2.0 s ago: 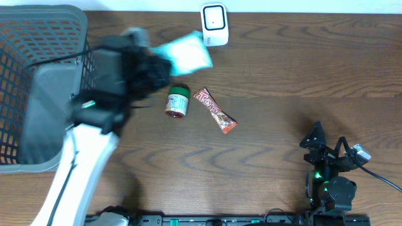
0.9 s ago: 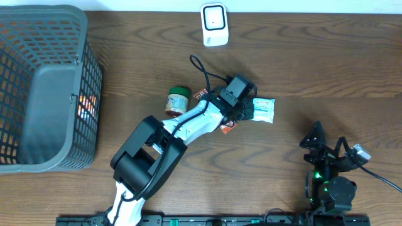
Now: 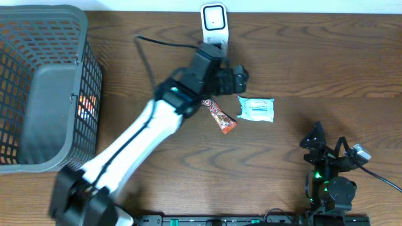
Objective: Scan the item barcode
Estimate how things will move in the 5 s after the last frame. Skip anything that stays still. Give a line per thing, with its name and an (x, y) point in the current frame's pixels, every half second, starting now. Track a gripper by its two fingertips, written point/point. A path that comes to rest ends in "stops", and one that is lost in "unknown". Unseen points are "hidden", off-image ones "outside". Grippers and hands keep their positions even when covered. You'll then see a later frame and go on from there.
small orange box: (87, 106) hidden (87, 106) (87, 106) (87, 106) (87, 106) (87, 106) (87, 106) hidden hidden (95, 68)
robot's left gripper: (217, 76)/(246, 73) (126, 59)/(157, 45) (72, 64)/(102, 42) (32, 64)/(62, 37) (2, 74)/(27, 40) (14, 102)/(31, 69) (52, 117)/(72, 93) (70, 120)/(90, 100) (86, 108)/(87, 107) (55, 92)/(56, 90) (94, 63)/(96, 62)

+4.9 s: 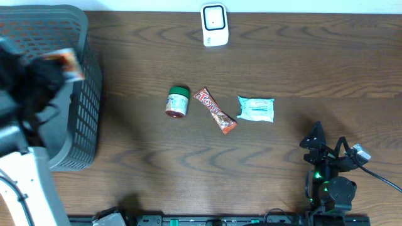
small orange box: (65, 66) (215, 75) (229, 82) (229, 90) stops
robot's left gripper: (63, 66)/(65, 65) (212, 72)/(215, 72) (226, 79)/(228, 79) (214, 81)/(240, 76) (109, 50)/(143, 37) (12, 95)/(31, 60) (30, 105)/(44, 73) (40, 112)/(51, 81) (40, 98)/(54, 67) (48, 70)/(75, 49) (53, 76)/(92, 66)

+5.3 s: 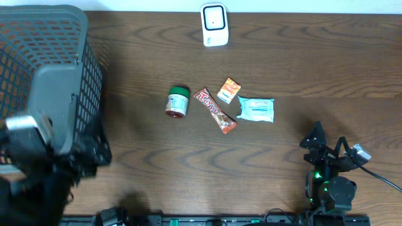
robot's left gripper: (54, 123)/(101, 118) (68, 136)/(113, 133) (79, 161)/(127, 166) (80, 142)/(119, 140) (85, 130)/(119, 123) (94, 132)/(126, 126) stops
robot's right gripper: (318, 122)/(341, 136) (318, 122)/(341, 136) (318, 122)/(341, 136) (318, 122)/(341, 136) (318, 122)/(341, 136) (318, 122)/(341, 136) (318, 122)/(341, 136) (318, 122)/(341, 136) (318, 122)/(341, 136) (318, 122)/(341, 136) (284, 130)/(307, 130)

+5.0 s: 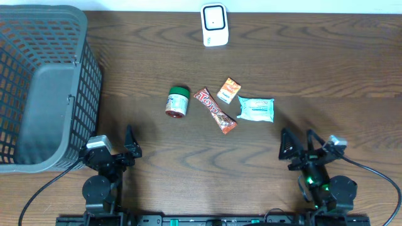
robot's right gripper: (284, 130)/(307, 130) (267, 115)/(294, 112) (208, 100)/(239, 96) (176, 89)/(203, 91) (163, 86)/(190, 97) (168, 80)/(194, 92) (167, 86)/(192, 97) (169, 93)/(186, 96) (167, 74)/(184, 73) (166, 53)/(184, 52) (170, 61)/(186, 60)

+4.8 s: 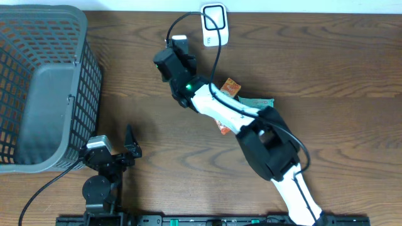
jar with green lid: hidden (173, 83) hidden hidden hidden (171, 88) (171, 88) (170, 88) (176, 91) (183, 94) (191, 97)
robot's right gripper: (169, 58)/(186, 57) (157, 71)/(181, 68) (156, 89)/(184, 83) (139, 69)/(176, 71) (156, 71)/(175, 97) (162, 67)/(170, 97) (166, 76)/(171, 99) (163, 79)/(172, 95) (178, 90)/(194, 99) (182, 96)/(211, 96) (183, 89)/(213, 94)

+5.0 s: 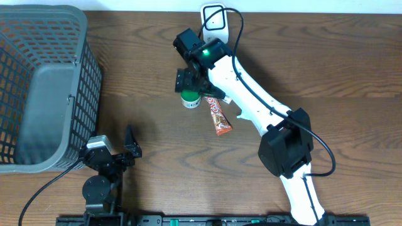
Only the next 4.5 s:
jar with green lid: (191, 97) (191, 97) (191, 97) (191, 97) (192, 96) (195, 95) hidden hidden hidden (303, 63)
robot's right gripper: (183, 89)/(213, 94) (180, 82)/(209, 86) (175, 91)/(201, 94) (180, 94)/(199, 96) (182, 96)/(200, 96) (188, 76)/(206, 74) (201, 17)/(220, 19) outside (212, 19)/(230, 19) (264, 52)/(284, 56)

